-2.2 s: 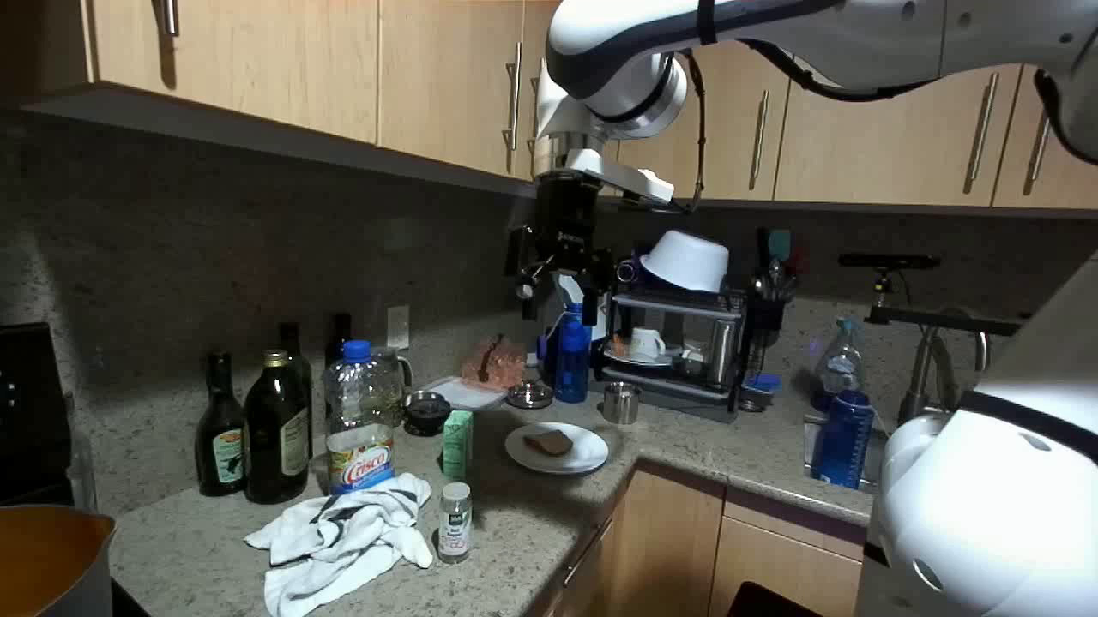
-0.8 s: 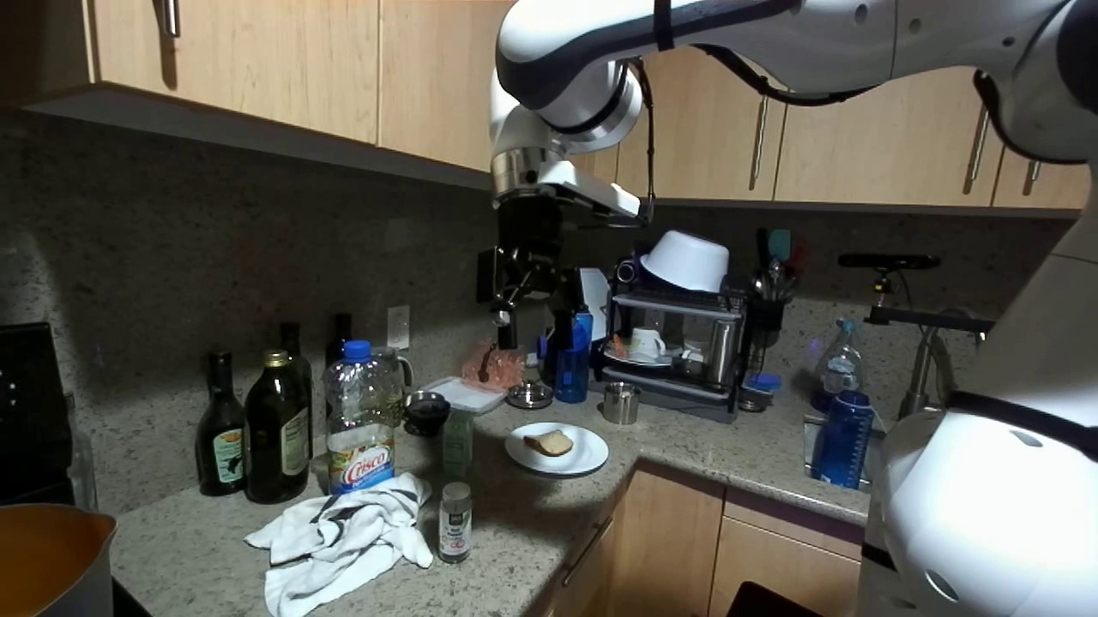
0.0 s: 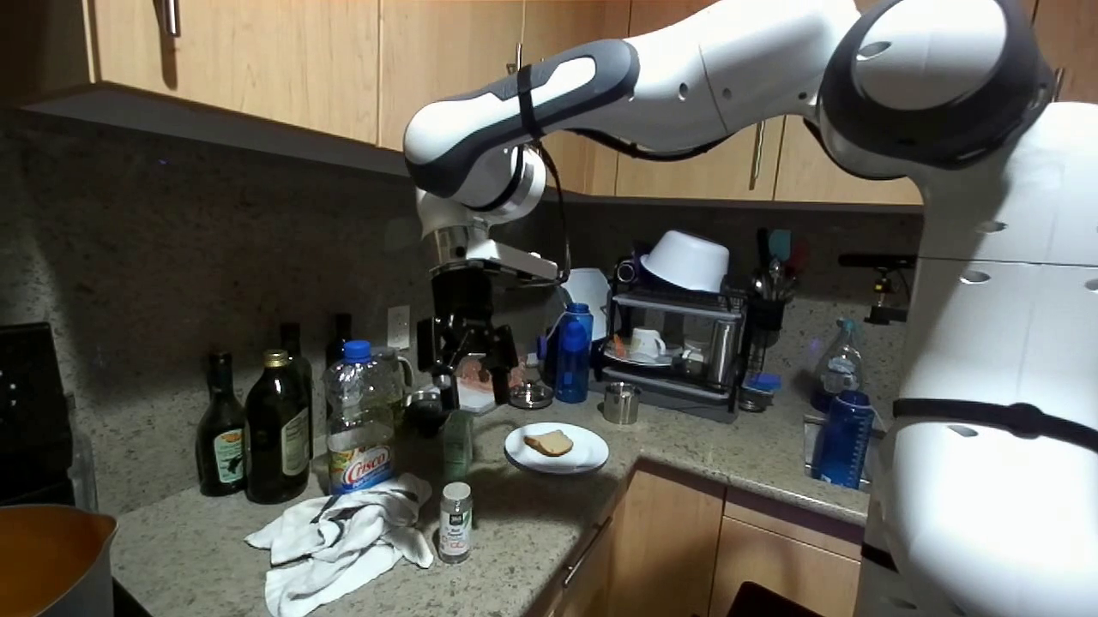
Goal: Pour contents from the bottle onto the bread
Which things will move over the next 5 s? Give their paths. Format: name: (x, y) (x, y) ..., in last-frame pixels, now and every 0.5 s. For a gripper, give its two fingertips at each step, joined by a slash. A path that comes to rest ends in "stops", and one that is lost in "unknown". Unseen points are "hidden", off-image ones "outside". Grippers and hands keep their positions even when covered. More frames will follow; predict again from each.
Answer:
gripper: (500, 405)/(452, 410) (494, 444)/(446, 454) (477, 449)/(425, 460) (466, 474)/(410, 486) (491, 479)/(435, 491) (494, 477)/(434, 488) (488, 478)/(428, 488) (483, 477)/(424, 486) (478, 495)/(420, 501) stops

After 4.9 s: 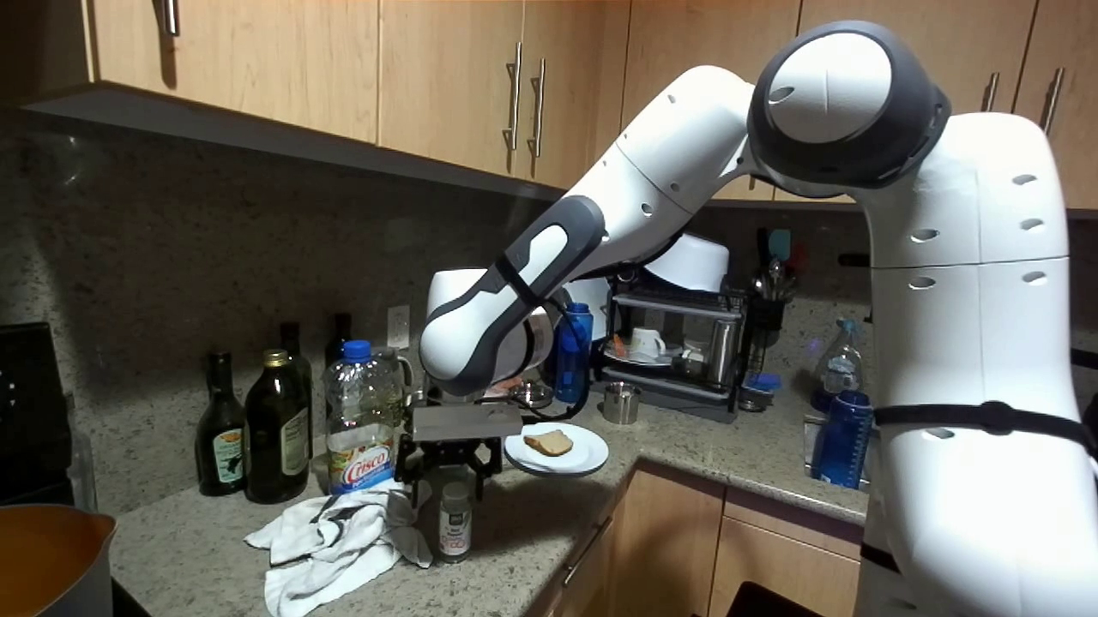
gripper: (476, 497)/(418, 503) (468, 502)/(409, 506) (485, 509)/(429, 508) (477, 507)/(420, 507) (482, 490)/(427, 487) (485, 497)/(429, 498) (486, 495)/(430, 495) (477, 507)/(420, 509) (471, 524)/(416, 529) (457, 527)/(427, 530) (465, 521)/(436, 524)

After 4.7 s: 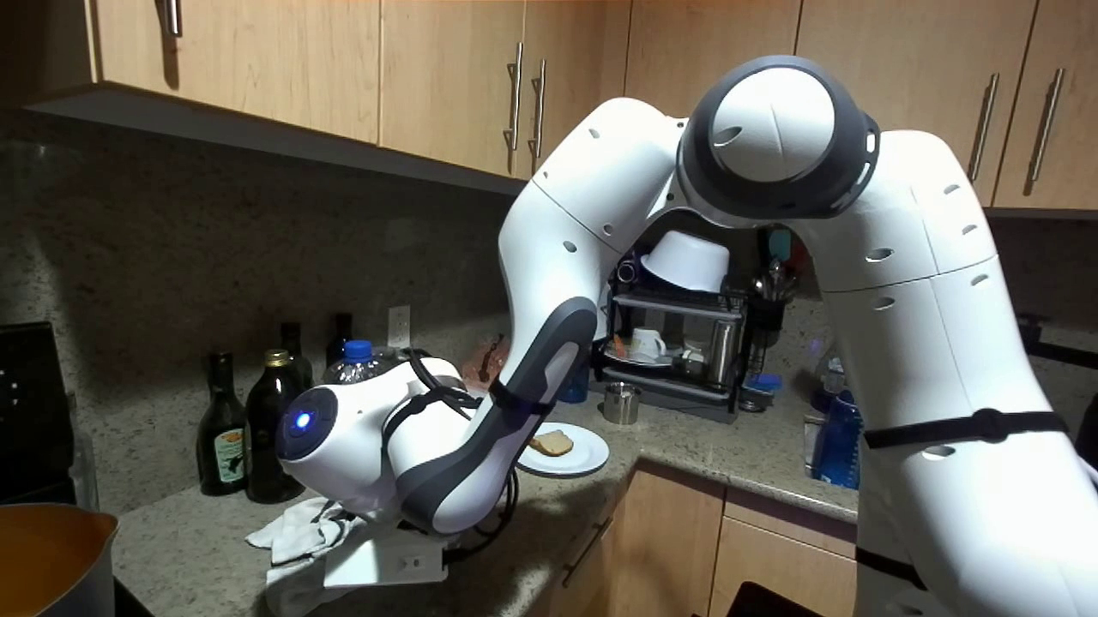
small clear spice bottle with white label: hidden hidden hidden hidden hidden (468, 458) (469, 463) (477, 458) (491, 442) (505, 425) (532, 411)
gripper: (459, 525)/(429, 528) (468, 519)/(439, 522) (471, 509)/(443, 509) (491, 491)/(464, 488) (481, 483)/(452, 477) (481, 478)/(452, 473) (477, 485)/(449, 479) (494, 474)/(466, 467) (514, 448)/(488, 439) (512, 439)/(488, 427) (541, 427)/(517, 414)

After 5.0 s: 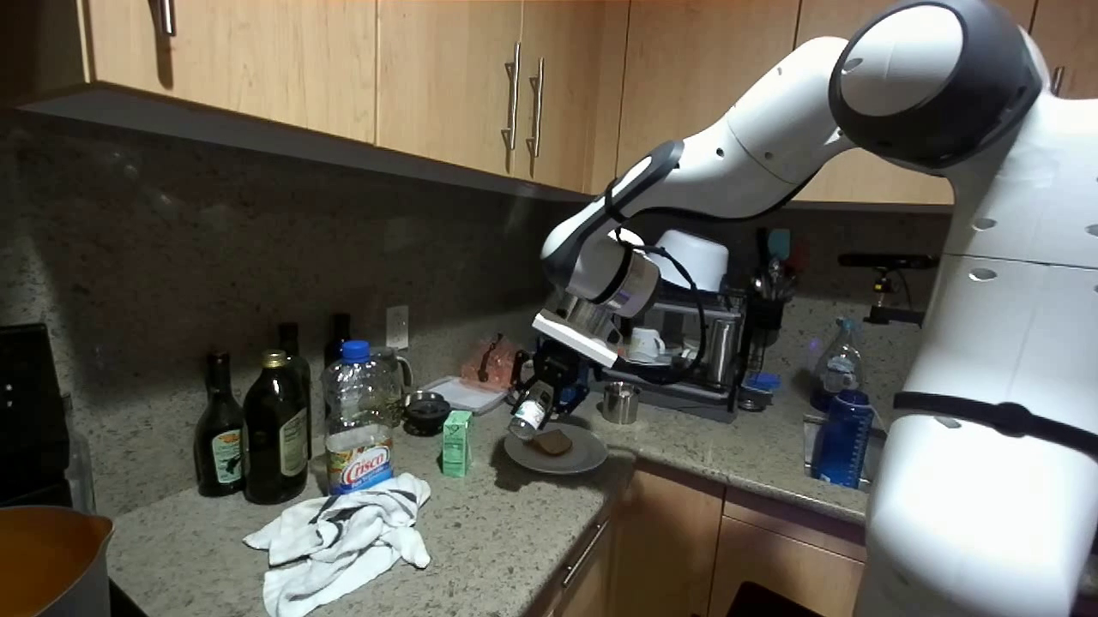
small clear spice bottle with white label: (532, 411) (541, 388) (538, 379) (536, 361) (533, 350) (529, 354) (529, 362) (522, 369) (517, 361) (529, 349) (535, 351)
gripper: (541, 427)/(517, 414) (554, 399)/(532, 386) (550, 400)/(527, 386) (532, 382)/(513, 363) (534, 361)/(521, 339) (516, 370)/(505, 349) (520, 378)/(512, 357) (517, 391)/(506, 371) (511, 380)/(498, 361) (522, 360)/(514, 339) (522, 364)/(519, 344)

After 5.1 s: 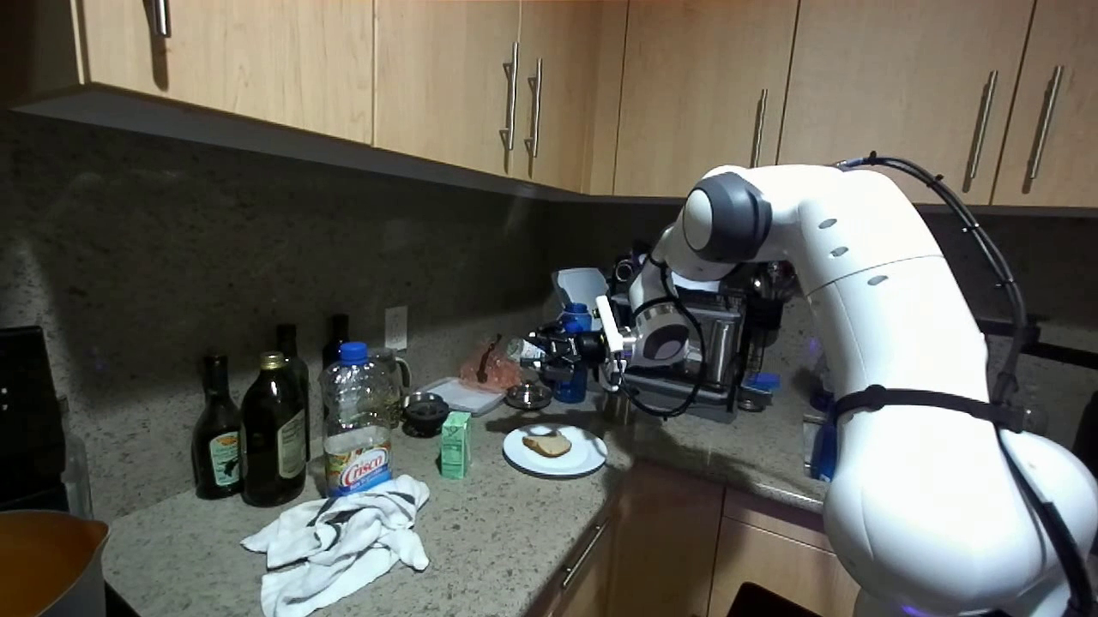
small clear spice bottle with white label: (535, 353) (538, 342) (540, 336) (540, 324) (543, 319) (540, 330) (541, 322) (537, 329) (534, 349) (538, 336) (522, 338)
gripper: (522, 363)/(519, 344) (523, 352)/(521, 332) (527, 347)/(526, 328) (529, 331)/(529, 310) (531, 332)/(531, 311) (522, 359)/(521, 338) (536, 324)/(535, 302) (527, 339)/(526, 318) (522, 360)/(520, 339) (526, 350)/(521, 330) (518, 355)/(505, 335)

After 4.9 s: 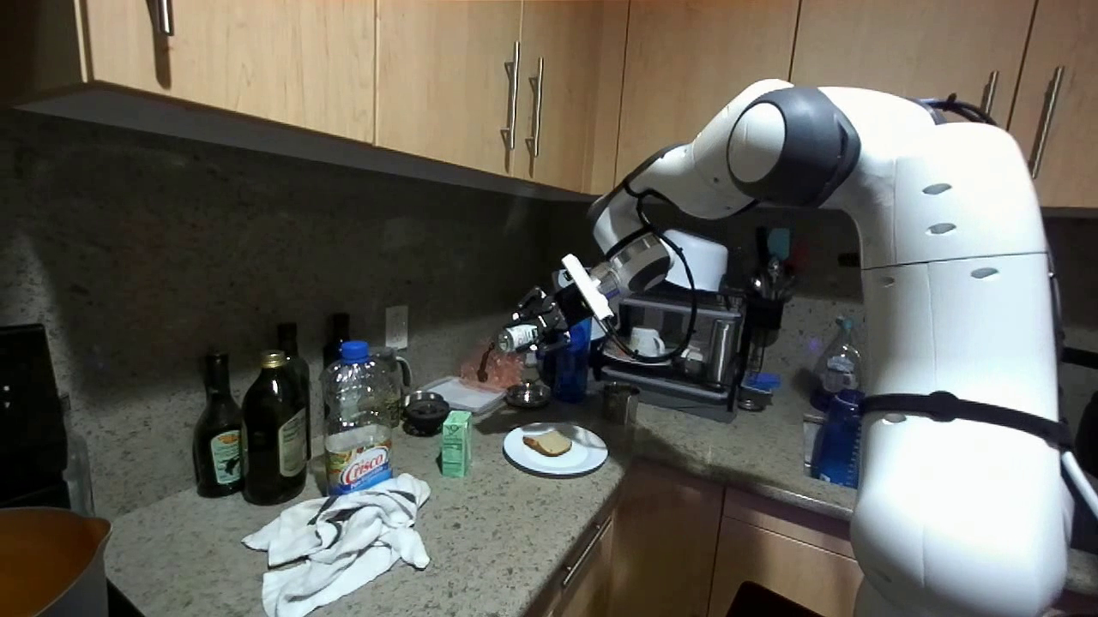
small clear spice bottle with white label: (525, 334) (499, 363) (501, 392) (505, 421) (509, 428) (513, 430) (507, 436) (492, 449) (476, 466) stops
gripper: (519, 352)/(508, 332) (504, 380)/(487, 362) (505, 416)/(484, 402) (517, 445)/(494, 433) (519, 451)/(497, 441) (518, 453)/(496, 443) (519, 454)/(496, 446) (502, 465)/(477, 458) (490, 482)/(464, 476) stops

